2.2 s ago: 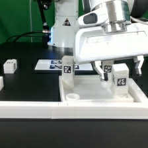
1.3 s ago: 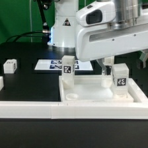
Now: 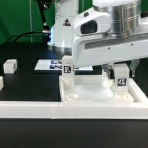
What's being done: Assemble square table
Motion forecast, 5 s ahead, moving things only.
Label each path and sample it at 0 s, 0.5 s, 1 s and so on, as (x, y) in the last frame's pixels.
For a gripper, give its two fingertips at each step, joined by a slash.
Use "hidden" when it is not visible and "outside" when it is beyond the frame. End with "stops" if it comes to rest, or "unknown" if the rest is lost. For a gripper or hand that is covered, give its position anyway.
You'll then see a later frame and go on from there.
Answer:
white square tabletop: (96, 91) (96, 91) (102, 91) (104, 91) stops
white table leg: (121, 80) (121, 80) (126, 81) (129, 81) (131, 81) (131, 81) (130, 81) (130, 81) (129, 81) (130, 81) (130, 82)
white table leg: (68, 71) (69, 71) (75, 71) (77, 71) stops
white table leg: (108, 70) (108, 70) (115, 71) (117, 71) stops
gripper: (112, 78)/(129, 75) (115, 77)/(128, 77) (122, 77)/(133, 80) (130, 76)/(137, 81) (123, 75)/(147, 80) (122, 77)/outside (119, 79)/outside (124, 79)/(139, 79) (124, 78)/(134, 81) (130, 77)/(135, 82) (122, 77)/outside

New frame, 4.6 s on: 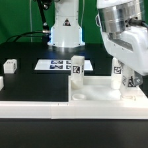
gripper: (128, 78)/(136, 82) (122, 77)/outside (115, 79)/(144, 79) (123, 79)/(136, 79) (124, 78)/(133, 82) (124, 77)/(131, 83) (118, 77)/(142, 83) (116, 80)/(146, 79) (122, 80)/(139, 80) (125, 78)/(136, 81) (129, 78)/(133, 83)

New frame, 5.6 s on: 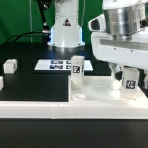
gripper: (122, 79)/(143, 86) (115, 81)/(144, 82) (122, 81)/(139, 80) (125, 80)/(138, 81) (126, 80)/(134, 84) (128, 80)/(132, 85) (124, 78)/(147, 84) (116, 81)/(146, 82) (126, 83)/(143, 83) (124, 83)/(138, 84) (127, 82)/(133, 86)

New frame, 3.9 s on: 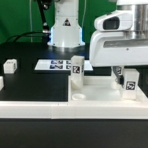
white square tabletop: (104, 91) (104, 91) (104, 91) (104, 91) (104, 91) (104, 91) (104, 91) (104, 91) (103, 91) (103, 90) (101, 89)
white table leg: (130, 84) (130, 84) (130, 84) (130, 84) (129, 85) (129, 85) (129, 85) (129, 85) (128, 85) (128, 85) (126, 85)
white table leg: (77, 71) (77, 71) (77, 71) (77, 71) (77, 71) (77, 71) (77, 71) (77, 71) (77, 71) (77, 70) (78, 67)
gripper: (123, 83)/(147, 82) (125, 83)/(138, 84) (126, 82)/(134, 85) (129, 82)/(131, 86) (124, 81)/(140, 88) (115, 82)/(142, 85) (122, 83)/(145, 83) (124, 83)/(137, 84) (124, 82)/(133, 85) (128, 81)/(132, 86) (126, 81)/(124, 86)

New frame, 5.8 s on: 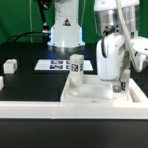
gripper: (125, 79)/(120, 88) (125, 79)/(119, 90) (125, 79)/(119, 90) (108, 58)/(109, 66) (92, 49)/(105, 53) (53, 52)/(71, 52) (36, 55)/(58, 54) (20, 56)/(43, 55) outside/(12, 56) outside/(12, 62) outside/(17, 65)

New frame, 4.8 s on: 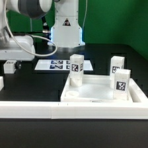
white table leg: (10, 66) (10, 66) (10, 66) (10, 66) (11, 66) (12, 56) (12, 49) (18, 44) (34, 35) (40, 43) (61, 49)
gripper: outside/(15, 67) (1, 63)/(20, 63) (1, 64)/(19, 64) (5, 64)/(19, 65) (8, 65)/(16, 65) (8, 64)/(16, 64) (9, 47)/(17, 48) (20, 42)/(29, 43) (30, 36)/(41, 37) (45, 47)/(56, 47) (71, 51)/(82, 51)

